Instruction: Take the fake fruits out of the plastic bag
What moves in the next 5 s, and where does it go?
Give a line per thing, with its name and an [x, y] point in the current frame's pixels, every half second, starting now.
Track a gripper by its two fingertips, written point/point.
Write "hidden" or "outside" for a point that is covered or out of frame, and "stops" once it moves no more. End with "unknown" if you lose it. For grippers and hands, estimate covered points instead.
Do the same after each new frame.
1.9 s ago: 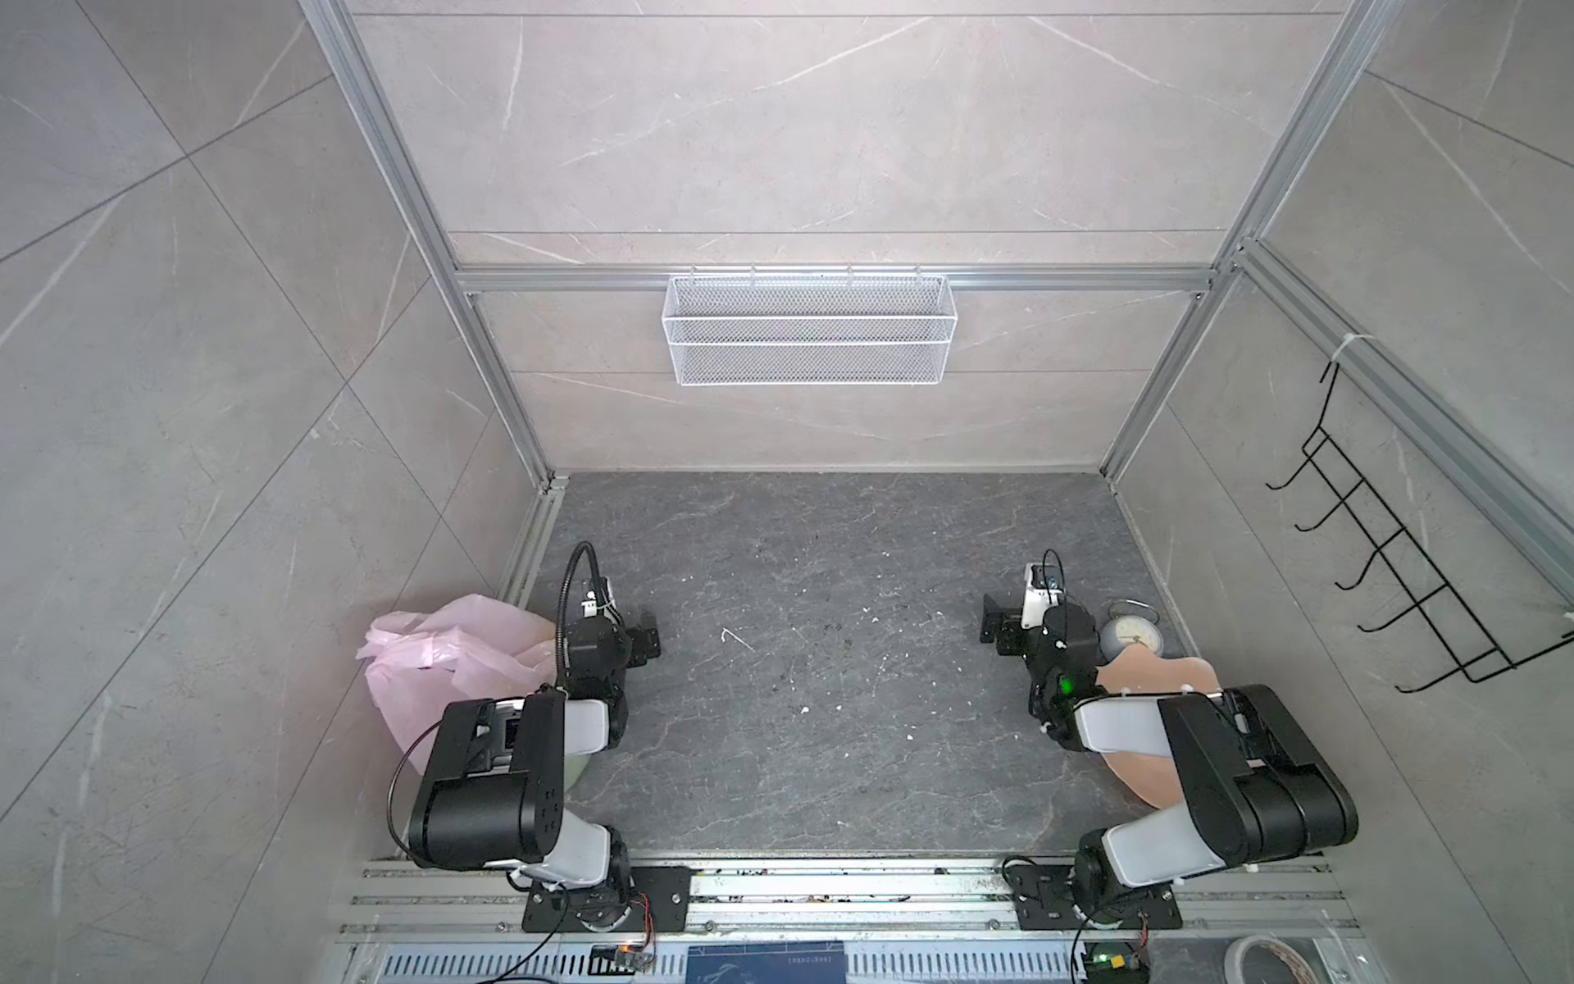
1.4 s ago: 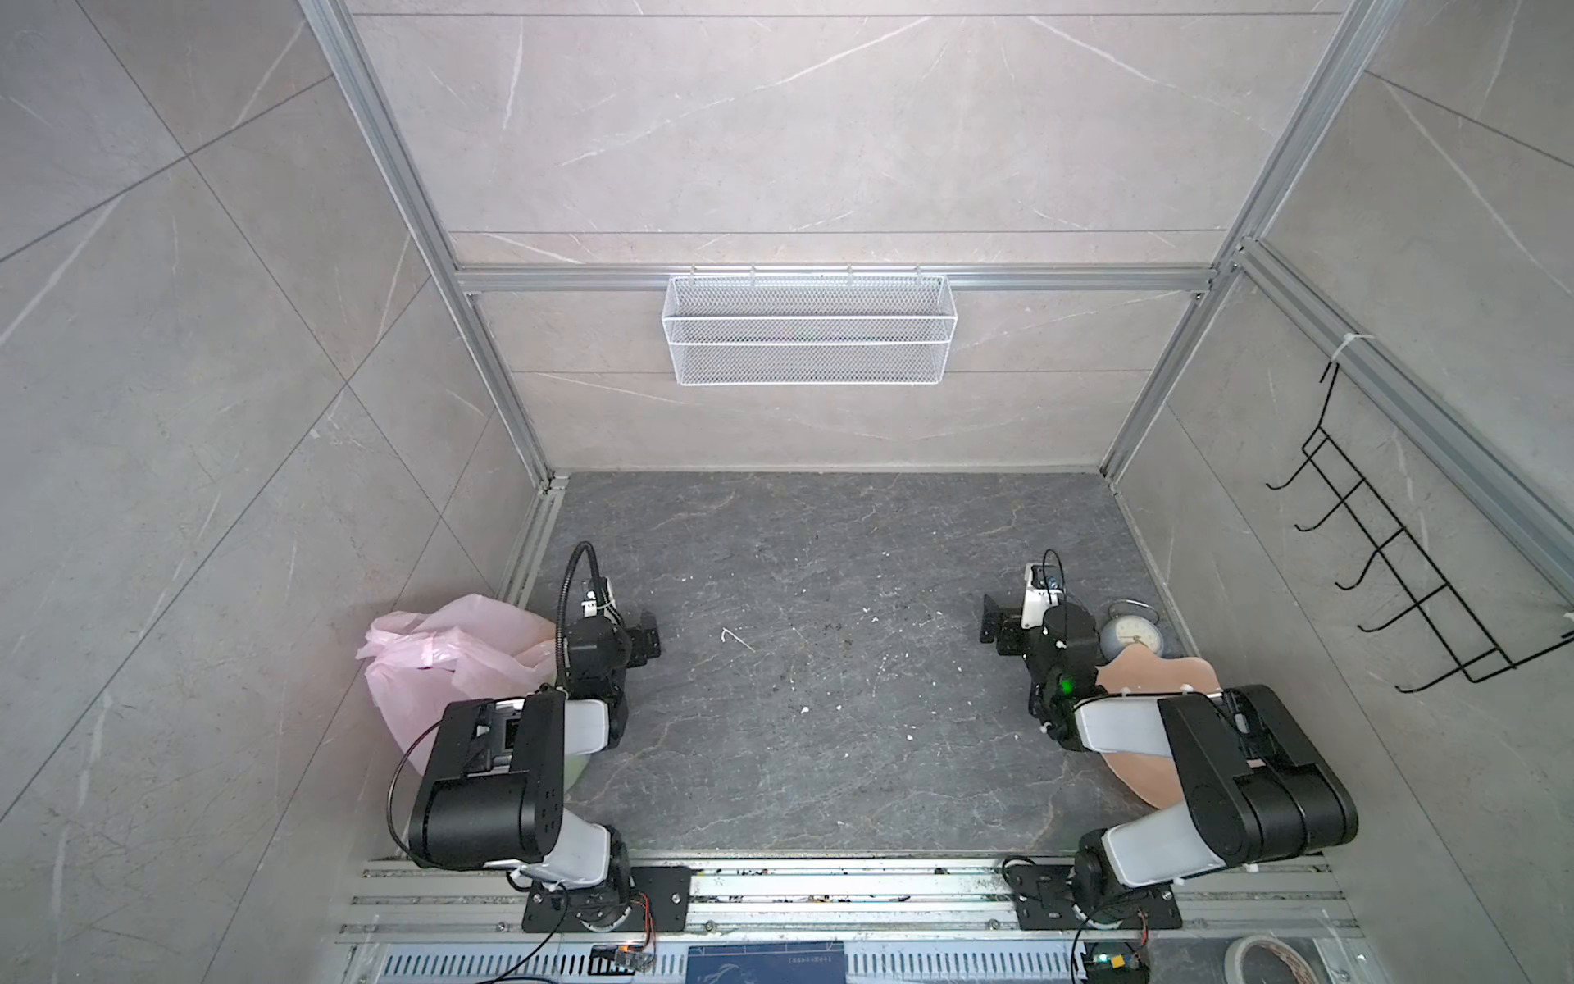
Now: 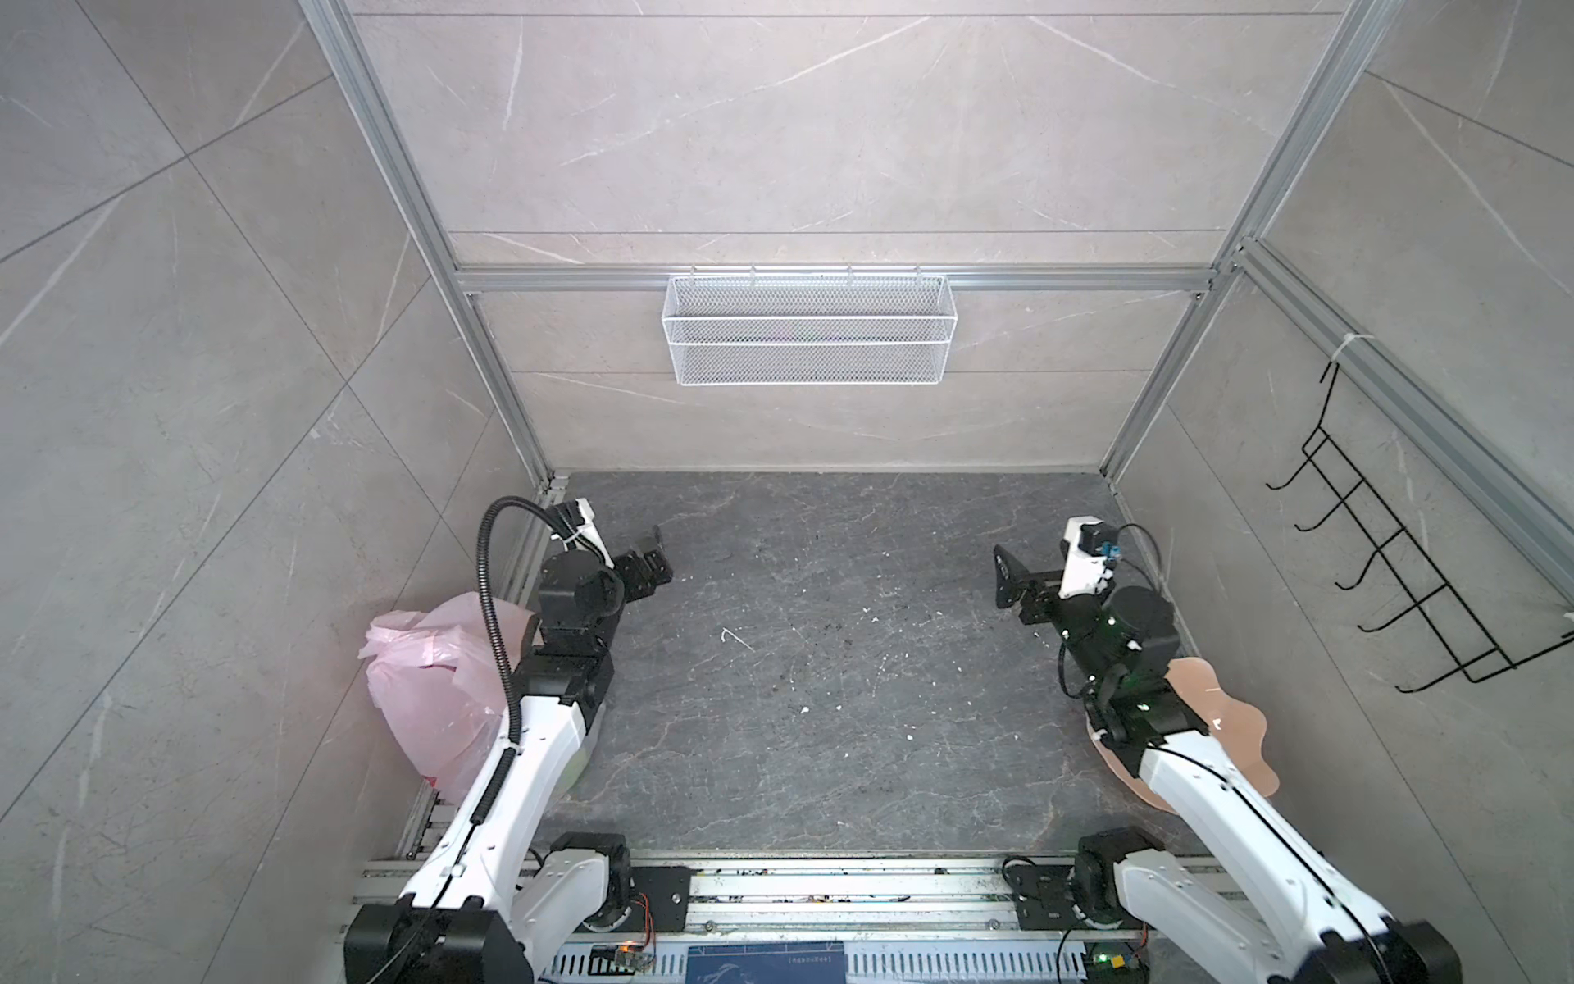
pink plastic bag: [482, 706] [482, 706] [482, 706] [488, 708] [503, 706] [562, 671] [730, 544] [847, 538] [876, 538] stops
green fake fruit: [558, 763] [558, 763] [558, 763] [558, 763] [557, 761] [582, 730] [738, 603] hidden hidden hidden hidden
left gripper: [659, 534]/[644, 544] [630, 534]/[610, 529] [519, 556]/[492, 526] [480, 605]/[458, 594] [471, 616]/[452, 616] [543, 563]/[528, 563] [735, 462]/[723, 462] [832, 552]/[855, 503] [878, 579]/[878, 518] [875, 577]/[864, 517] [830, 543]/[823, 508]
right gripper: [996, 549]/[1016, 563] [1028, 563]/[1050, 578] [996, 578]/[1016, 590] [979, 589]/[1000, 600] [970, 596]/[992, 606] [976, 600]/[996, 610] [989, 600]/[1008, 608] [971, 592]/[991, 604] [930, 571]/[948, 588] [869, 563]/[884, 554] [913, 562]/[923, 546]

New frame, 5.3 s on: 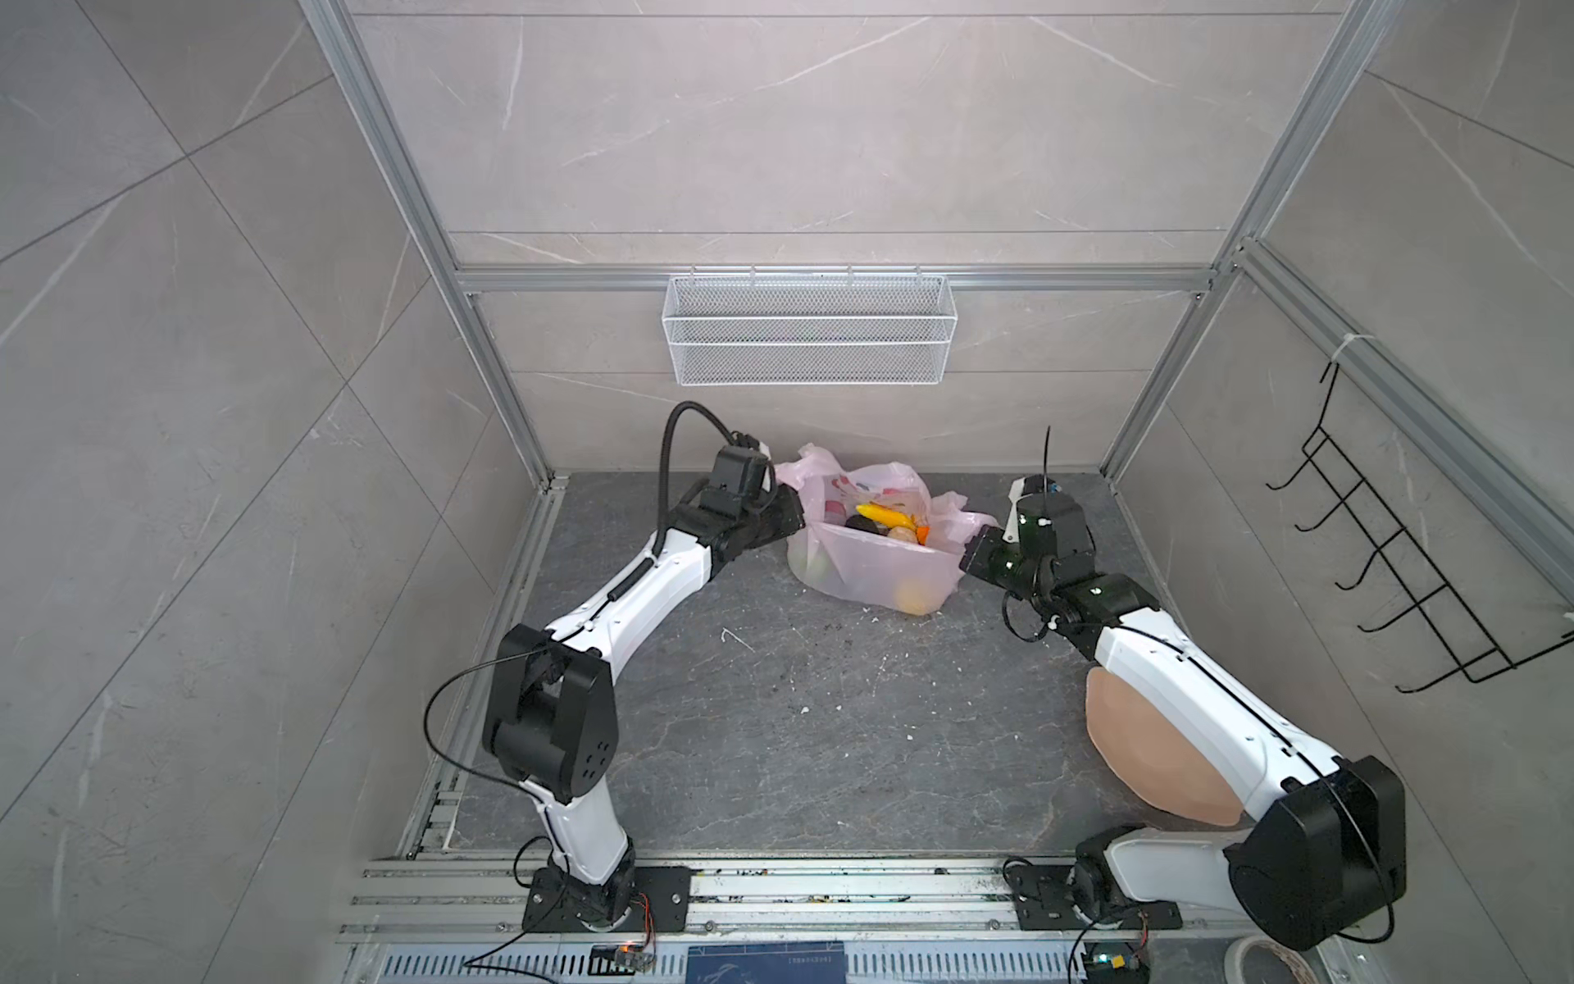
pink plastic bag: [878, 534] [863, 553] [858, 563] [856, 563] [852, 563] [845, 563] [825, 569] [801, 575] stops
yellow fake lemon: [912, 595] [907, 594] [897, 592] hidden hidden [893, 590] [857, 586] [812, 580] stops
dark fake grapes: hidden [851, 557] [851, 570] [853, 569] [859, 566] [853, 564] [819, 576] [779, 592] hidden hidden hidden
left gripper: [797, 517]/[792, 502] [773, 557]/[767, 546] [783, 610]/[774, 585] [840, 625]/[827, 593] [877, 584]/[861, 561] [840, 542]/[826, 538] [806, 559]/[796, 554] [779, 590]/[770, 580] [771, 625]/[763, 611] [786, 634]/[779, 615] [786, 637]/[778, 619]
right gripper: [964, 561]/[969, 549] [951, 600]/[956, 591] [938, 632]/[943, 625] [921, 633]/[926, 626] [921, 628]/[926, 621] [916, 621]/[921, 614] [902, 597]/[907, 589] [887, 568]/[892, 560] [868, 581]/[876, 572] [843, 611]/[856, 602] [841, 624]/[850, 617]

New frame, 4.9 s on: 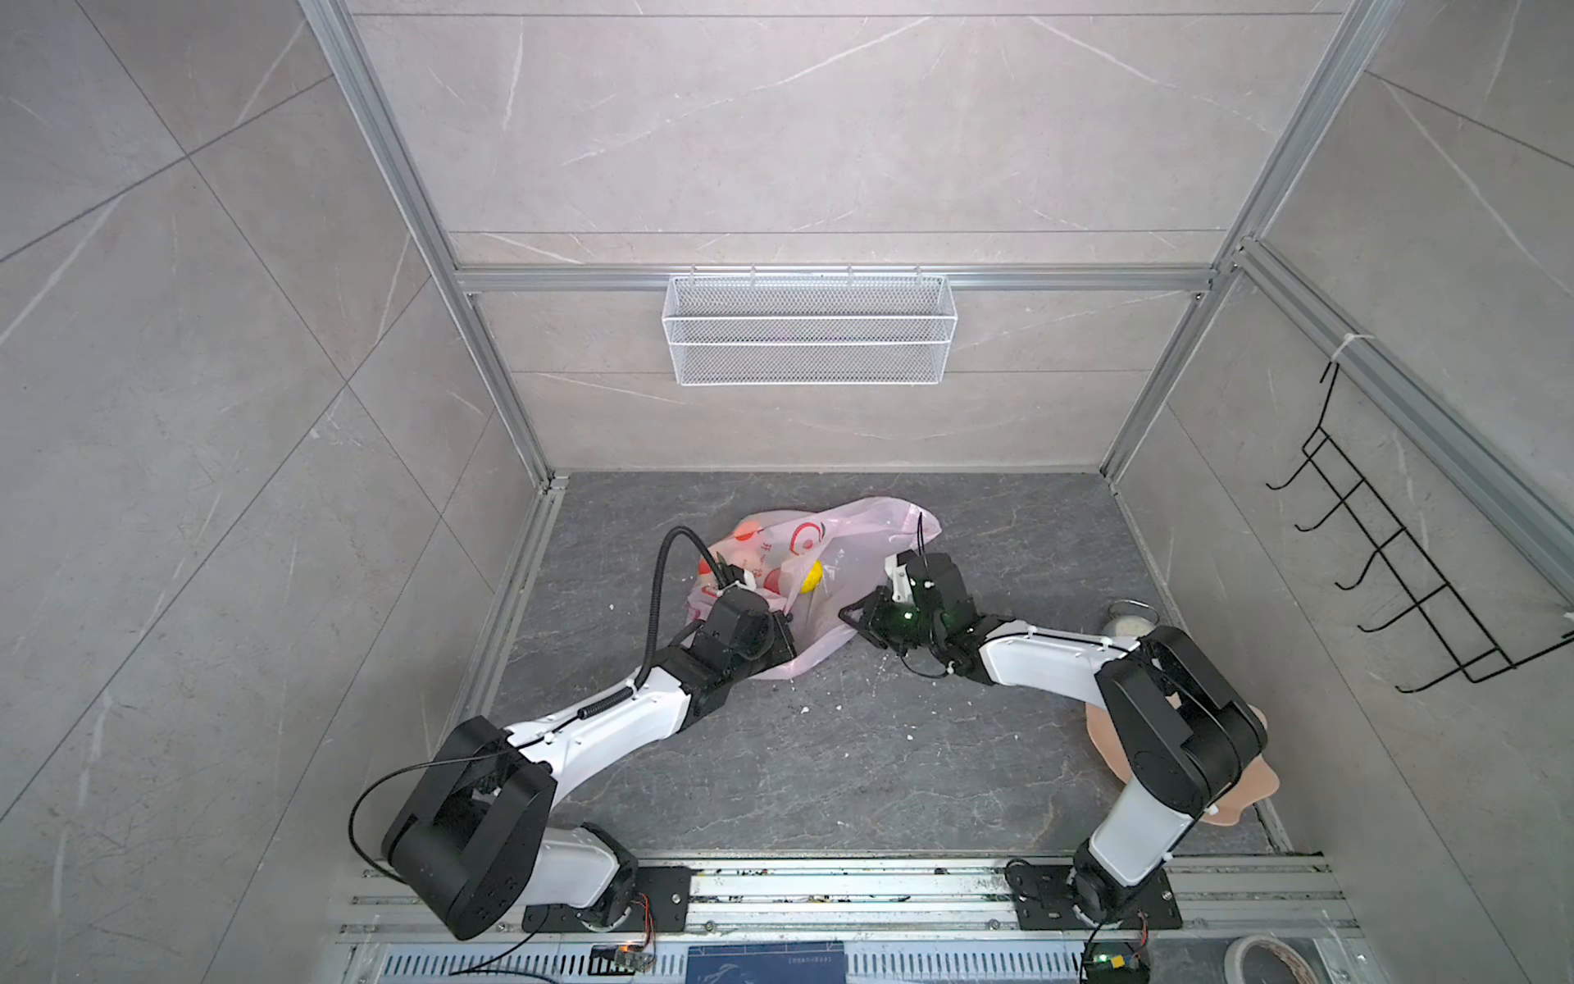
pink plastic bag: [804, 581] [798, 593] [785, 594] [780, 594] [778, 595] [765, 606] [740, 625] [735, 622] [735, 622] [731, 596] [735, 596]
yellow fake lemon: [809, 578] [804, 577] [802, 574] [803, 576] [803, 577] [800, 579] [794, 581] [772, 578] [758, 583] [784, 567] hidden
left gripper: [792, 642]/[784, 622] [761, 616]/[753, 603] [771, 601]/[760, 585] [801, 598]/[785, 581] [808, 591]/[790, 579] [790, 584]/[775, 577] [740, 613]/[733, 600] [730, 605]/[723, 593] [713, 605]/[706, 593] [678, 583]/[673, 570] [685, 586]/[679, 573]
right gripper: [839, 615]/[849, 608] [849, 656]/[854, 648] [830, 648]/[835, 641] [825, 646]/[830, 639] [822, 646]/[827, 638] [815, 652]/[820, 642] [807, 657]/[812, 649] [807, 657]/[812, 649] [809, 657]/[814, 649] [799, 601]/[804, 592] [796, 594]/[802, 585]

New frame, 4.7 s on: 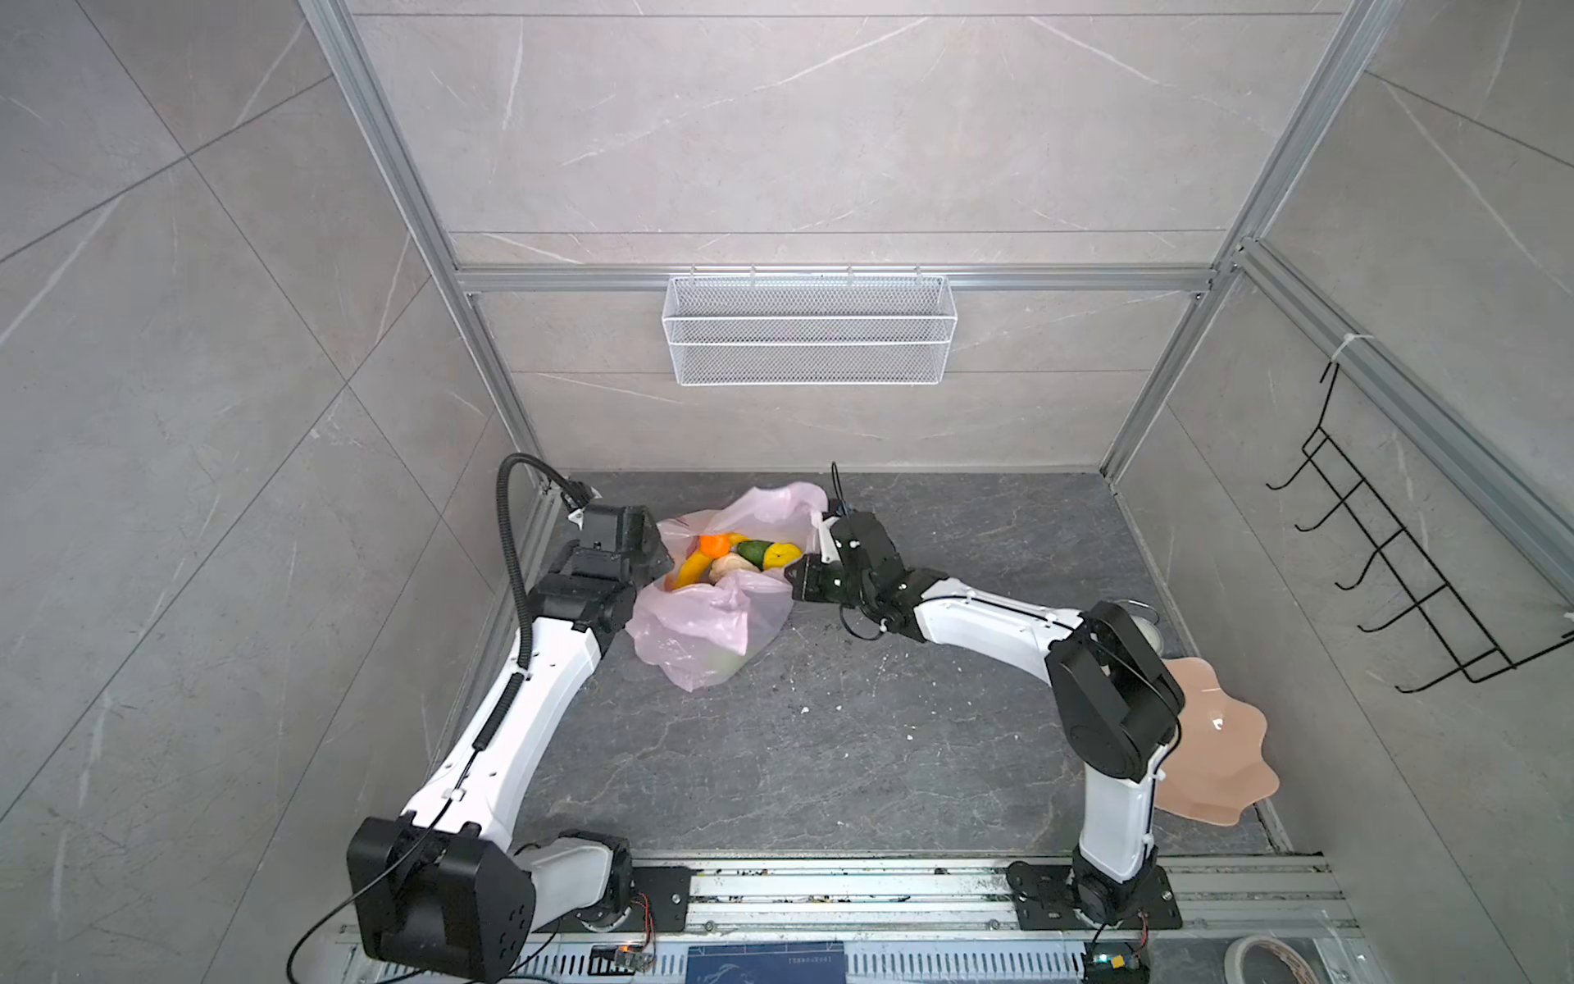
pink plastic bag: [725, 583] [740, 602] [755, 621] [747, 628] [746, 612] [748, 607] [752, 610] [757, 614] stops
left gripper: [664, 571]/[659, 558] [695, 594]/[689, 580] [727, 618]/[719, 601] [732, 632]/[724, 615] [722, 649]/[713, 632] [725, 650]/[715, 633] [737, 638]/[729, 621] [745, 630]/[738, 613] stops
right gripper: [784, 576]/[790, 568] [801, 604]/[808, 594] [818, 632]/[827, 620] [773, 644]/[785, 631] [783, 566]/[788, 550] [786, 554]/[790, 539] [785, 603]/[791, 590] [791, 644]/[798, 633] [841, 652]/[848, 636] [964, 644]/[967, 616] [1045, 661]/[1073, 677]

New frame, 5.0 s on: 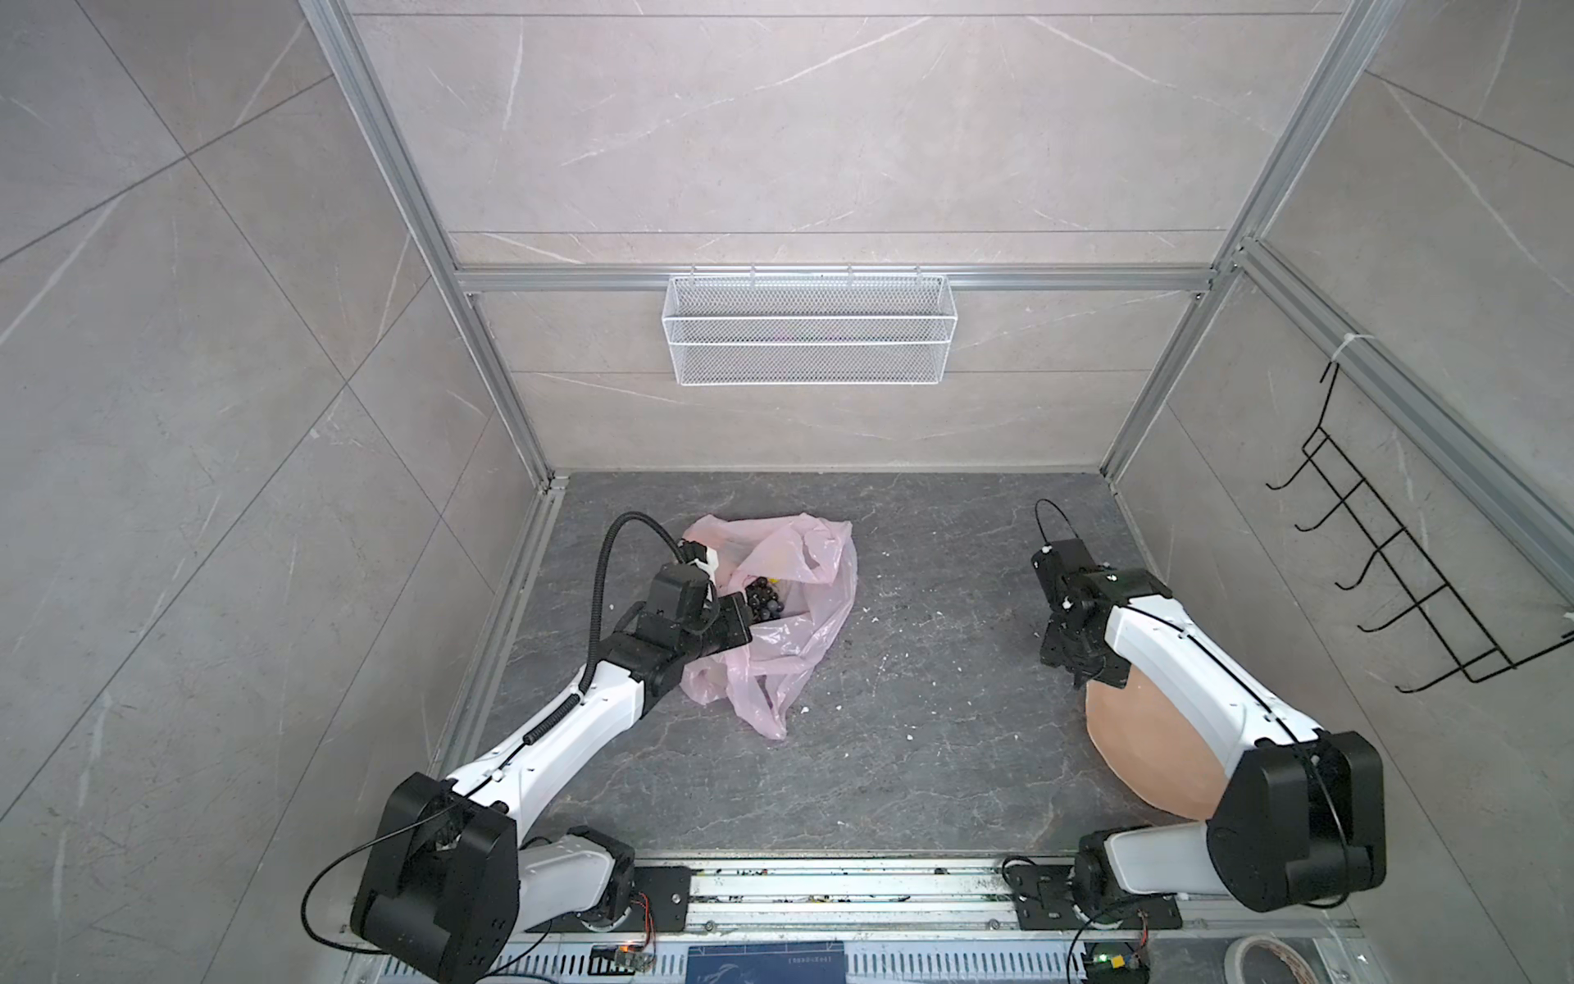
pink plastic bag: [767, 615] [767, 615] [767, 615] [765, 615] [757, 615] [753, 615] [753, 614] [753, 615] [751, 625] [745, 636] [742, 639]
peach scalloped bowl: [1180, 736] [1180, 736] [1167, 730] [1129, 716] [1009, 676] [953, 667] stops
left gripper: [750, 632]/[743, 613] [752, 635]/[745, 615] [753, 635]/[745, 615] [748, 634]/[741, 615] [729, 632]/[722, 615] [723, 633]/[715, 615] stops
right gripper: [1050, 662]/[1080, 681] [1071, 685]/[1093, 686] [1062, 692]/[1084, 689] [1031, 694]/[1052, 688] [935, 692]/[951, 681] [881, 715]/[891, 700] [799, 662]/[807, 646] [735, 625]/[740, 608] [744, 655]/[741, 637] [748, 686]/[744, 667] [751, 687]/[748, 669]

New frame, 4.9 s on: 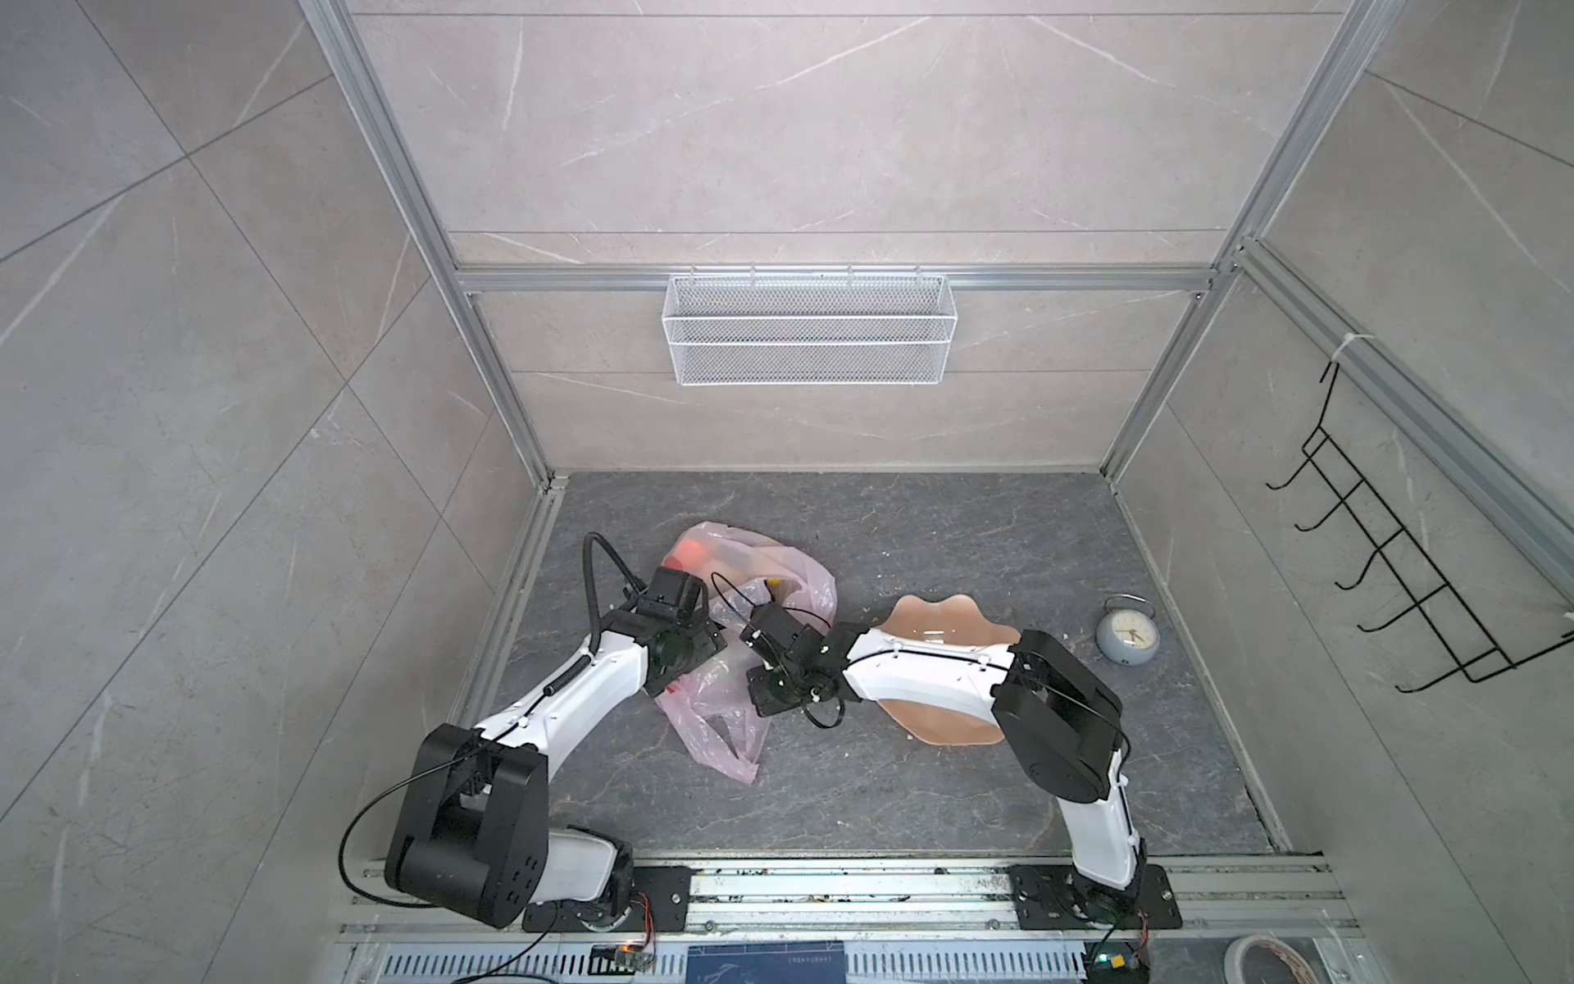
left gripper: [723, 642]/[713, 627] [715, 635]/[706, 622] [706, 629]/[698, 616] [719, 632]/[711, 620] [765, 649]/[755, 637] [748, 672]/[740, 654] [730, 696]/[723, 681] [716, 697]/[709, 682] stops
right gripper: [750, 686]/[748, 669] [753, 689]/[751, 671] [756, 692]/[755, 673] [765, 688]/[765, 668] [782, 674]/[784, 654] [738, 657]/[738, 637] [758, 689]/[755, 667] [748, 695]/[744, 673] [724, 683]/[720, 659] [711, 683]/[705, 660] [710, 679]/[702, 657]

